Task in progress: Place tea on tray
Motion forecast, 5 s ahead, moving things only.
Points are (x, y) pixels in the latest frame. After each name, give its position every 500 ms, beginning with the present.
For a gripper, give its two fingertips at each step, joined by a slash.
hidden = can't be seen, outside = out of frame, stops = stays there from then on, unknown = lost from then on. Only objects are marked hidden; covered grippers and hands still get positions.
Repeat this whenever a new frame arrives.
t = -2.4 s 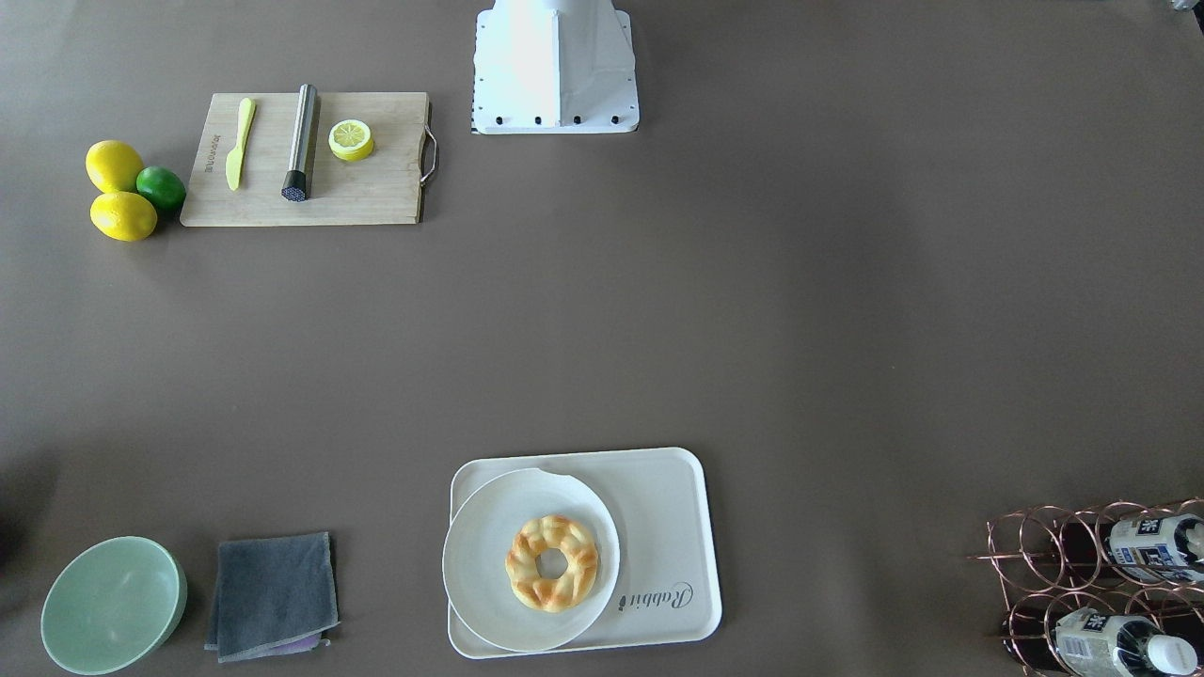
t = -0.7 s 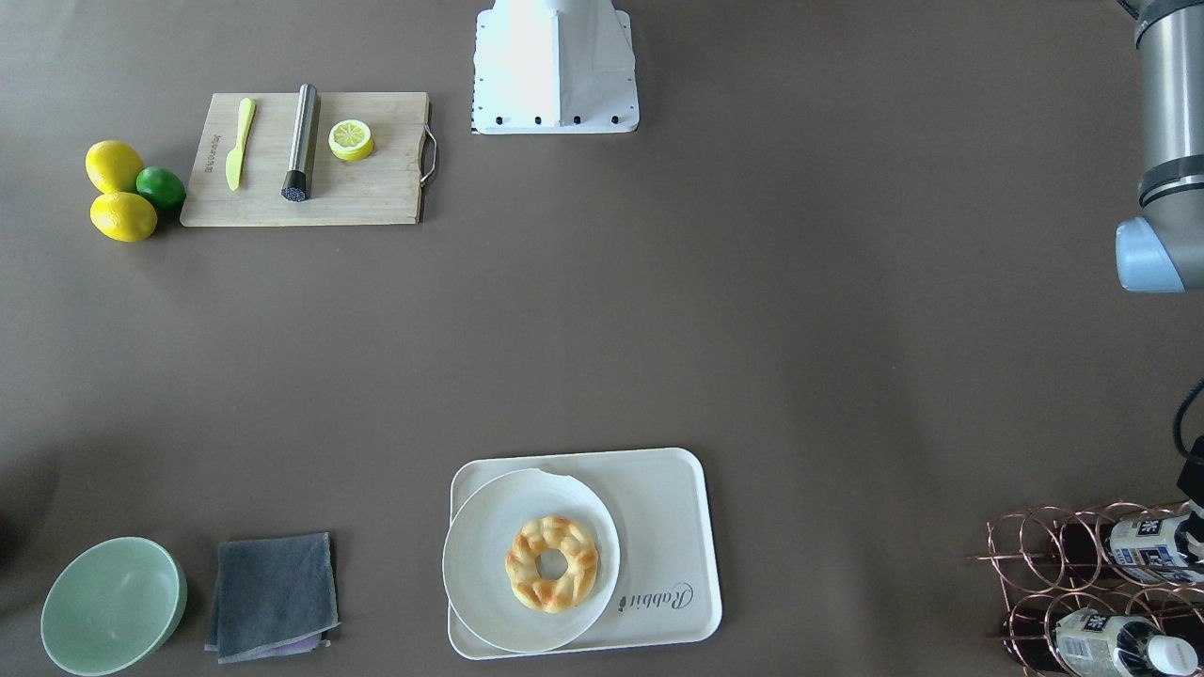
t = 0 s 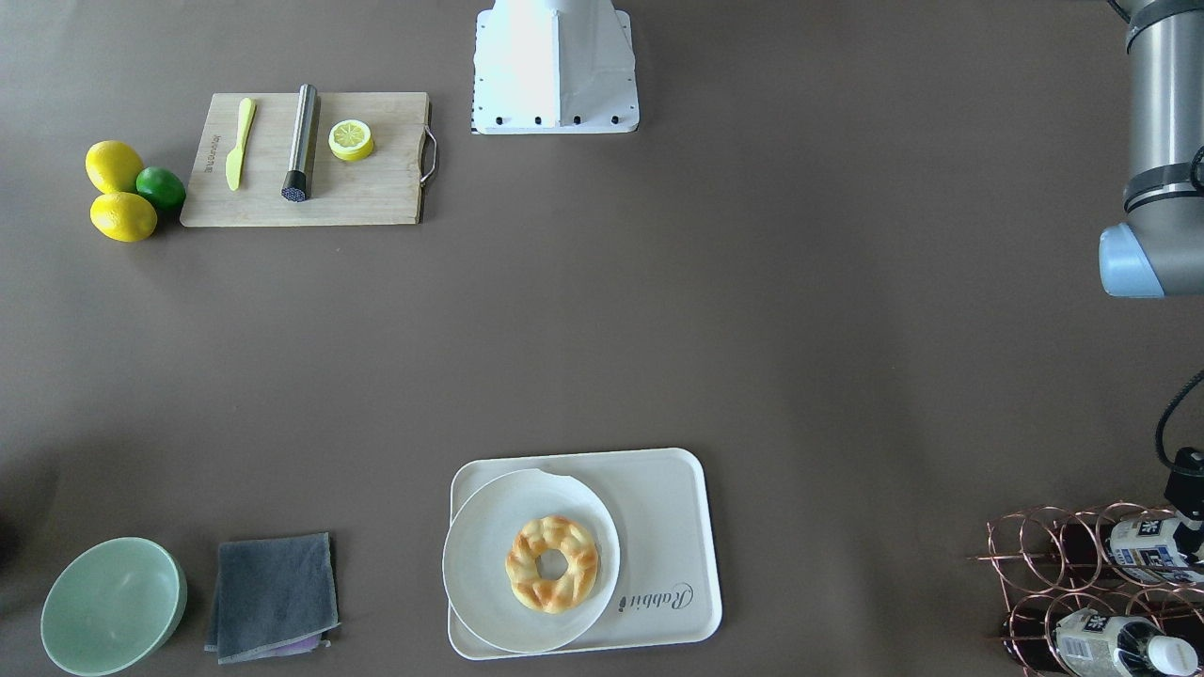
tea bottle with white cap: (1146, 547) (1146, 547) (1148, 547) (1152, 547) (1161, 532) (1175, 506) (1188, 480) (1127, 417) (934, 345) (672, 303) (629, 293)
left gripper: outside outside outside outside outside outside outside outside outside (98, 270)/(15, 332) (152, 273)/(64, 336)
right gripper: (1189, 540)/(1202, 555) (1190, 540)/(1202, 553) outside outside outside outside outside outside (992, 295)/(1021, 321) (678, 260)/(708, 277) (627, 251)/(656, 265)

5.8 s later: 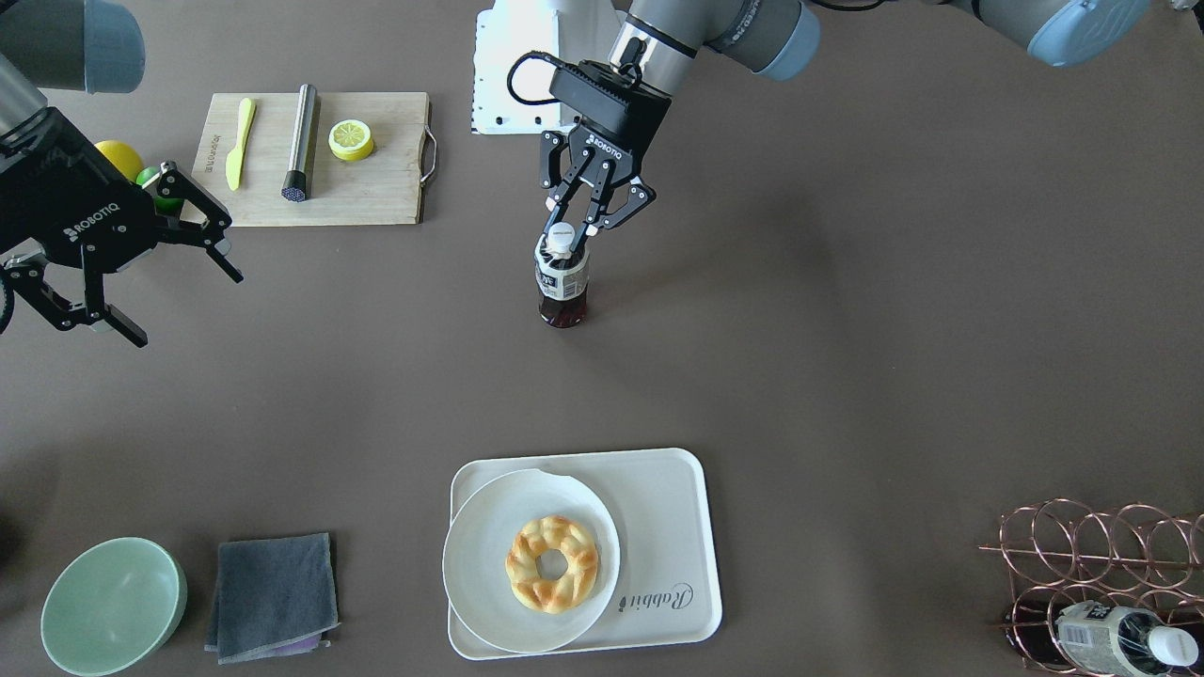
left gripper: (239, 278)/(143, 342) (249, 275)/(154, 340) (259, 273)/(166, 338) (297, 263)/(207, 327) (384, 242)/(302, 301) (452, 219)/(374, 272) (514, 195)/(440, 242) (576, 172)/(506, 212) (582, 177)/(513, 216) (582, 187)/(512, 224) (593, 195)/(524, 232)
right gripper: (546, 235)/(574, 246) (538, 209)/(585, 236) (531, 182)/(595, 226) (603, 185)/(678, 234) (813, 240)/(887, 274) (947, 255)/(1005, 283) (1060, 259)/(1098, 284) (1173, 263)/(1192, 286) (1182, 260)/(1202, 283) stops

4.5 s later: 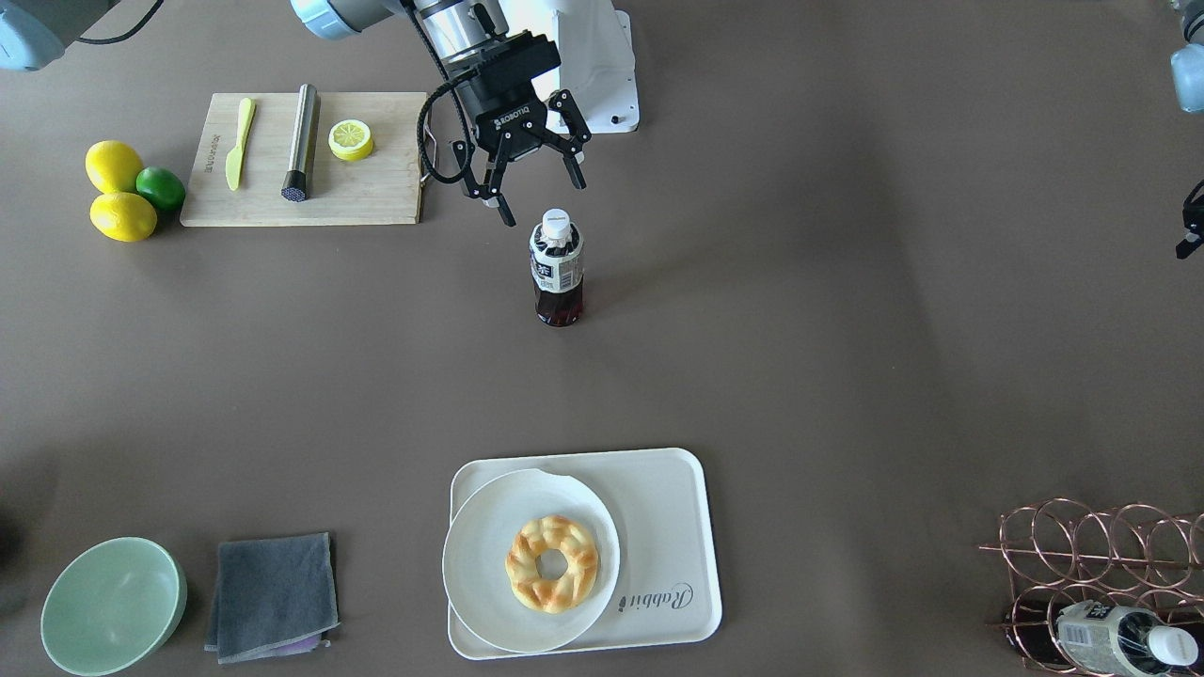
tea bottle with white cap: (557, 271) (557, 271) (557, 271) (557, 271) (557, 271) (558, 270) (560, 268) (563, 266) (589, 317) (627, 399) (640, 455)
left gripper: (581, 186)/(512, 224) (593, 194)/(523, 232) (604, 202)/(535, 240) (599, 209)/(534, 244) (591, 217)/(532, 247) (585, 222)/(533, 249) (583, 223)/(542, 243) (582, 224)/(551, 237) (612, 280)/(582, 291) (661, 368)/(625, 381) (677, 429)/(641, 440)
right gripper: (1180, 256)/(1202, 280) (1178, 253)/(1202, 278) (1176, 250)/(1202, 277) (1176, 250)/(1202, 276) (1176, 250)/(1202, 276) (1175, 250)/(1202, 276) (1174, 249)/(1202, 276) (1173, 249)/(1202, 275) (1179, 242)/(1202, 268) (1191, 231)/(1202, 258) outside

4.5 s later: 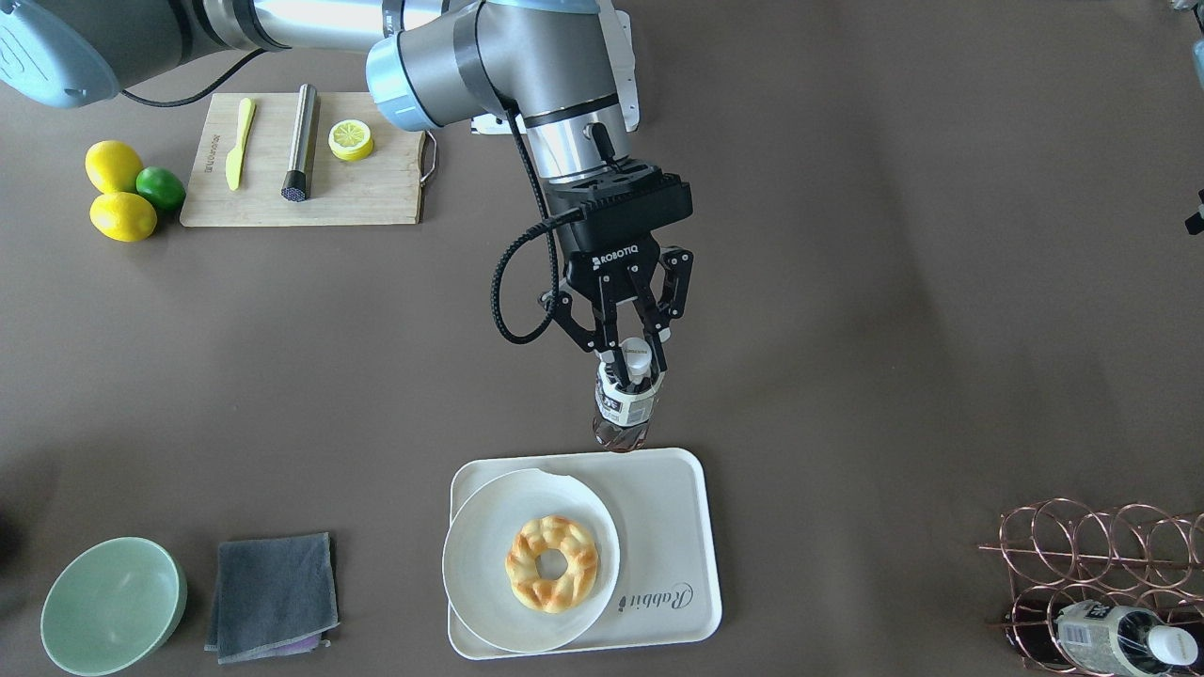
tea bottle with white cap: (626, 397) (640, 452) (653, 507) stops
left gripper: (660, 365)/(625, 378) (676, 426)/(641, 438) (692, 488)/(657, 498) (711, 490)/(646, 504) (730, 484)/(633, 504) (578, 429)/(468, 453) (380, 361)/(262, 388) outside outside outside outside

